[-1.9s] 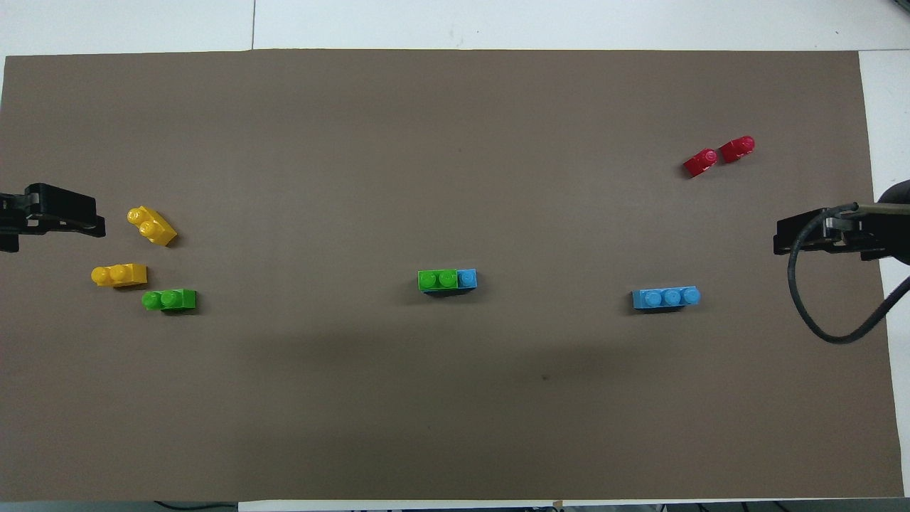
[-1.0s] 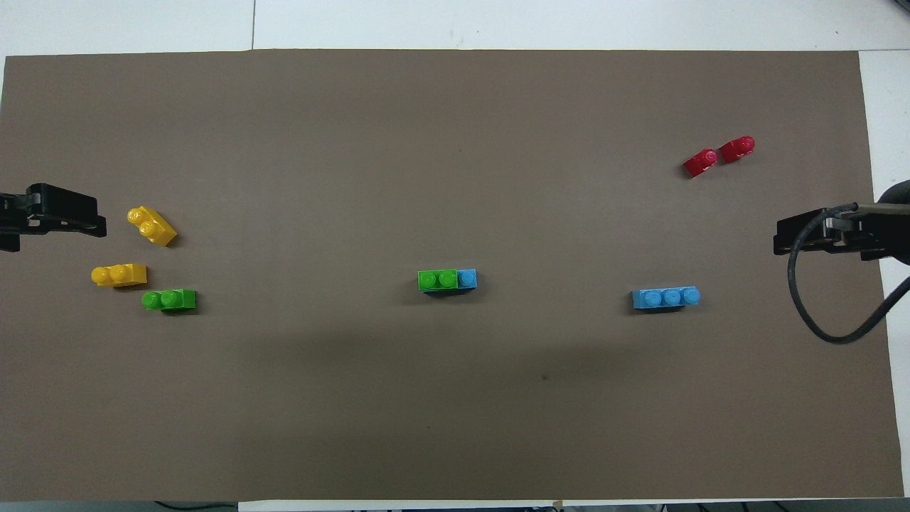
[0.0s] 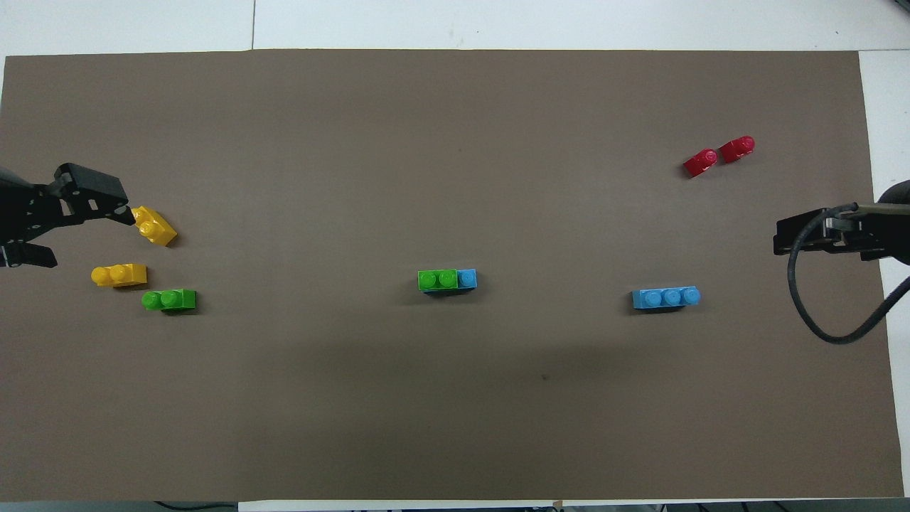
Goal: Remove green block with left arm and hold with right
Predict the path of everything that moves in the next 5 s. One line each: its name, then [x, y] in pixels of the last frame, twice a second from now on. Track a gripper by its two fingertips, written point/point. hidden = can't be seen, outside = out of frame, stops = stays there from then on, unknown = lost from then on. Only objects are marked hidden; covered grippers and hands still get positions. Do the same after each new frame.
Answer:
robot's left gripper: [132, 213]/[60, 257] [218, 190]/[193, 262] [312, 217]/[310, 288] [379, 239]/[382, 301] [400, 238]/[407, 294] [411, 239]/[419, 293] stops
robot's right gripper: [859, 252]/[778, 247] [859, 252]/[778, 247] [865, 253]/[784, 246] [828, 269]/[761, 228] [684, 307]/[659, 241] [599, 309]/[583, 250] [545, 312]/[536, 256] [508, 304]/[510, 251] [490, 312]/[492, 260] [490, 309]/[489, 260] [473, 309]/[472, 260]

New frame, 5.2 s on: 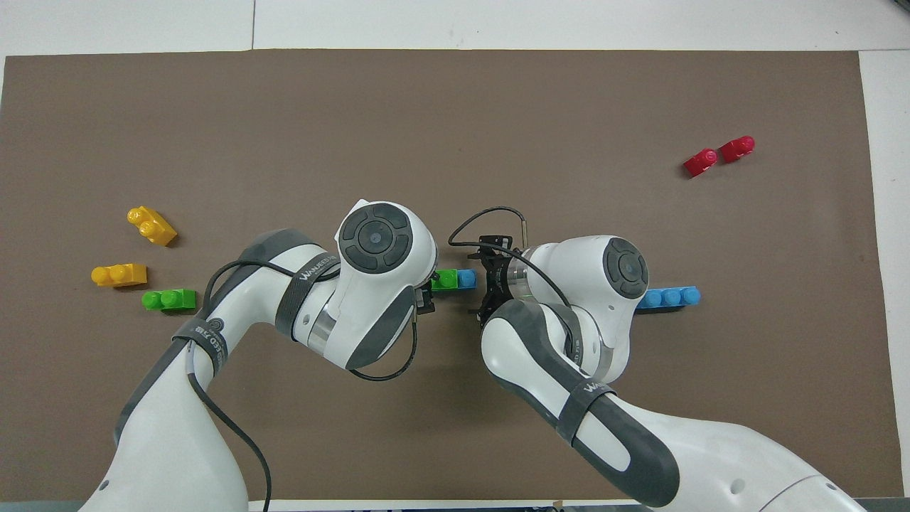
green block: [438, 280] [438, 280] [439, 279] [440, 271] [441, 268] [427, 256] [408, 241] [346, 221] [279, 222] [232, 242] [228, 252]
long blue block: [448, 282] [448, 282] [449, 281] [450, 277] [451, 274] [452, 272] [453, 271] [516, 245] [614, 242] [640, 240] [638, 239]
robot's left gripper: [414, 238]/[424, 289] [413, 238]/[423, 289] [413, 239]/[423, 287] [418, 256]/[422, 277] [419, 256]/[422, 276] [413, 243]/[417, 263] [383, 230]/[388, 252] [312, 206]/[312, 228] [234, 212]/[226, 232] [213, 228]/[201, 244] [219, 230]/[207, 245]
robot's right gripper: [472, 306]/[472, 257] [457, 305]/[457, 260] [458, 293]/[458, 267] [462, 282]/[463, 263] [462, 281]/[463, 262] [461, 281]/[461, 263] [465, 279]/[465, 260] [555, 250]/[551, 229] [640, 250]/[636, 231] [647, 248]/[644, 230] [646, 246]/[644, 228]

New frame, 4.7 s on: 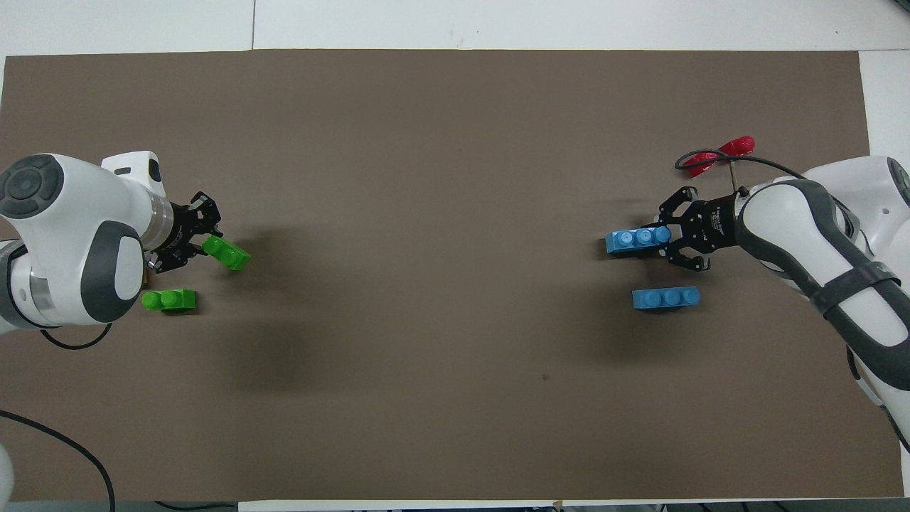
robot's left gripper: [214, 230]/[202, 245] [220, 230]/[208, 245] [221, 226]/[203, 246] [224, 195]/[185, 229] [232, 174]/[189, 208] [231, 152]/[185, 187] [213, 148]/[161, 183] [194, 158]/[133, 190] [164, 179]/[89, 198] [126, 206]/[44, 219] [109, 241]/[21, 249]
robot's right gripper: [646, 248]/[643, 229] [647, 245]/[644, 227] [647, 245]/[644, 226] [646, 246]/[643, 228] [649, 249]/[644, 218] [666, 253]/[657, 200] [696, 252]/[675, 195] [752, 248]/[703, 204] [800, 244]/[734, 221] [838, 245]/[763, 237] [850, 248]/[773, 241]

